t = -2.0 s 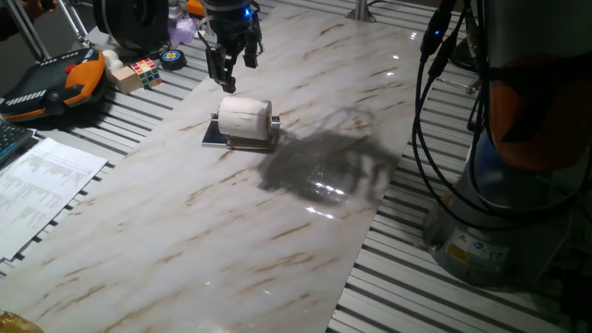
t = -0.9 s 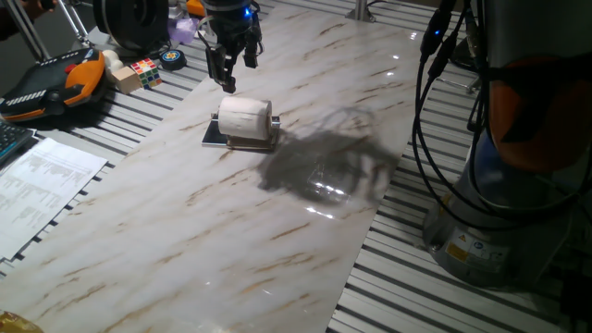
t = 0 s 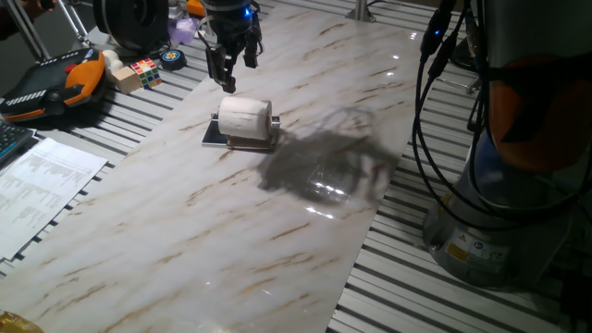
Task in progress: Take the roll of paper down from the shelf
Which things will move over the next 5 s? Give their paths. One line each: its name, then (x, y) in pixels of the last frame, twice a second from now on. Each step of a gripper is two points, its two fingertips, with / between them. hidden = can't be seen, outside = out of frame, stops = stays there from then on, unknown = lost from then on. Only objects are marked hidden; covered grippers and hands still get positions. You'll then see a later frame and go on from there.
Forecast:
black two-finger gripper: (230, 92)/(252, 67) (232, 90)/(249, 69) (236, 86)/(245, 75) (240, 86)/(243, 81) (240, 89)/(243, 84) (240, 93)/(243, 87) (240, 96)/(244, 90) stops

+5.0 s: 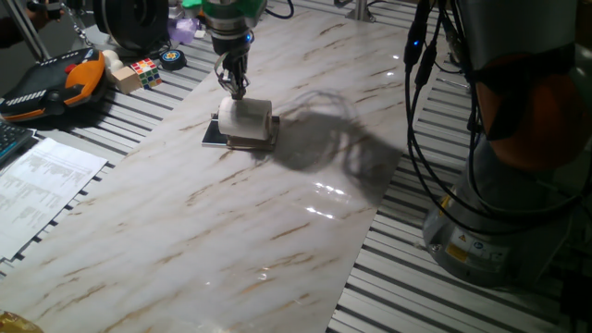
black two-finger gripper: (238, 99)/(241, 93) (238, 99)/(241, 93) (238, 99)/(241, 93) (240, 96)/(243, 91) (238, 101)/(242, 93) (234, 107)/(244, 89) (231, 114)/(245, 88) (235, 120)/(248, 95) stops

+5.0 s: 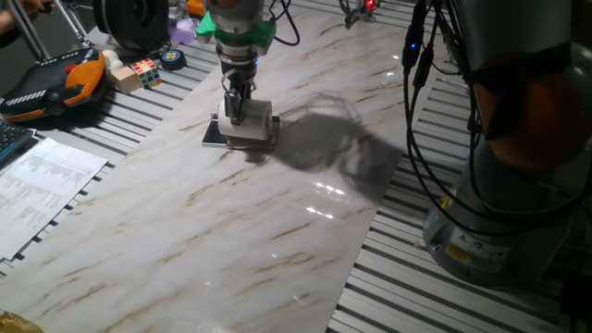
white paper roll: (245, 117) (244, 119) (240, 114) (235, 113) (228, 114) (222, 116) (220, 117) (220, 117) (218, 117) (210, 117) (202, 119)
black two-finger gripper: (236, 125)/(249, 100) (237, 121)/(245, 106) (233, 116)/(241, 102) (227, 115)/(235, 101) (220, 117)/(228, 103) (214, 119)/(222, 105) (212, 119)/(220, 105) (212, 119)/(220, 105) (209, 119)/(218, 105) (201, 119)/(210, 105) (191, 122)/(201, 108)

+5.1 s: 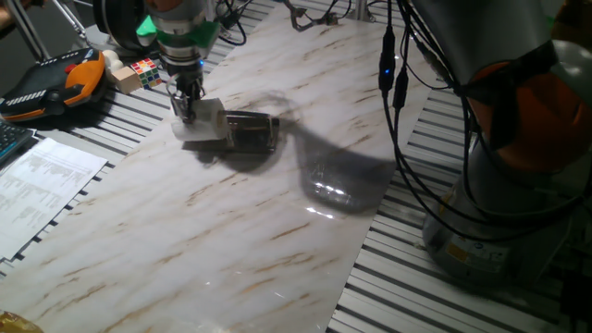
white paper roll: (200, 119) (193, 119) (188, 126) (186, 130) (190, 132) (194, 138) (198, 147) (199, 155) (199, 160) (198, 162) (203, 161)
black two-finger gripper: (189, 123)/(199, 108) (181, 123)/(191, 108) (176, 129)/(186, 114) (174, 131)/(185, 117) (176, 134)/(187, 119) (179, 140)/(191, 125) (183, 148)/(196, 133) (184, 155)/(197, 139) (183, 160)/(198, 143) (182, 161)/(198, 144) (176, 162)/(202, 137)

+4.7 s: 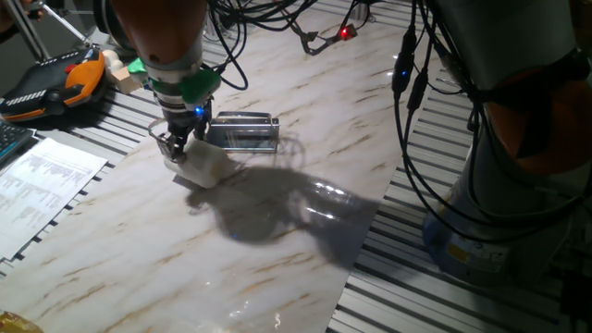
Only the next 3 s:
white paper roll: (198, 163) (206, 159) (204, 154) stops
black two-finger gripper: (179, 162)/(201, 141) (175, 162)/(204, 135) (174, 149)/(203, 123) (190, 122)/(207, 107) (203, 107)/(211, 100) (210, 102)/(215, 98) (211, 102)/(216, 97)

